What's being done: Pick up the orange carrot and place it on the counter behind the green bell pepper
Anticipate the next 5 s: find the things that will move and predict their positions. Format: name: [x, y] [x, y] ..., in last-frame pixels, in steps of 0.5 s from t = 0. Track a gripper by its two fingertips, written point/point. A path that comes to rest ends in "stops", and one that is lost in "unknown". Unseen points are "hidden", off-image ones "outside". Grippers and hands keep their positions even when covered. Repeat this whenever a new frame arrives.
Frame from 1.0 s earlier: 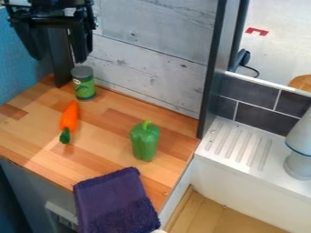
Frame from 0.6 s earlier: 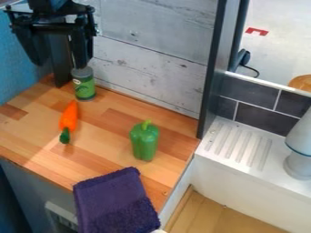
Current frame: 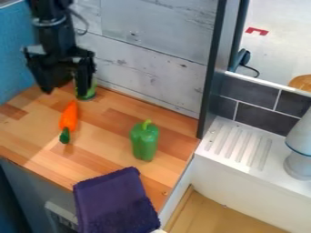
orange toy carrot: [69, 122] [69, 122] [69, 122] [67, 121] [60, 120] [56, 97] [52, 100] [99, 103] [132, 92] [155, 99] [157, 106]
black robot gripper: [48, 94]/[83, 96] [43, 105]/[77, 105] [43, 114]/[75, 113] [46, 119]/[76, 118] [48, 126]/[72, 126] [46, 106]/[69, 104] [40, 109]/[67, 107] [87, 114]/[113, 109] [125, 105]/[144, 92] [153, 112]/[167, 98] [161, 118]/[172, 105]

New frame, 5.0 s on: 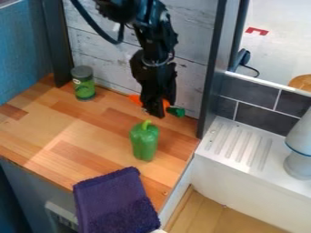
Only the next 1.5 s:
orange toy carrot: [157, 106] [155, 115] [154, 123] [155, 125]
black robot gripper: [161, 118]/[172, 105] [158, 125]/[168, 112] [155, 131]/[167, 117] [152, 134]/[168, 116]

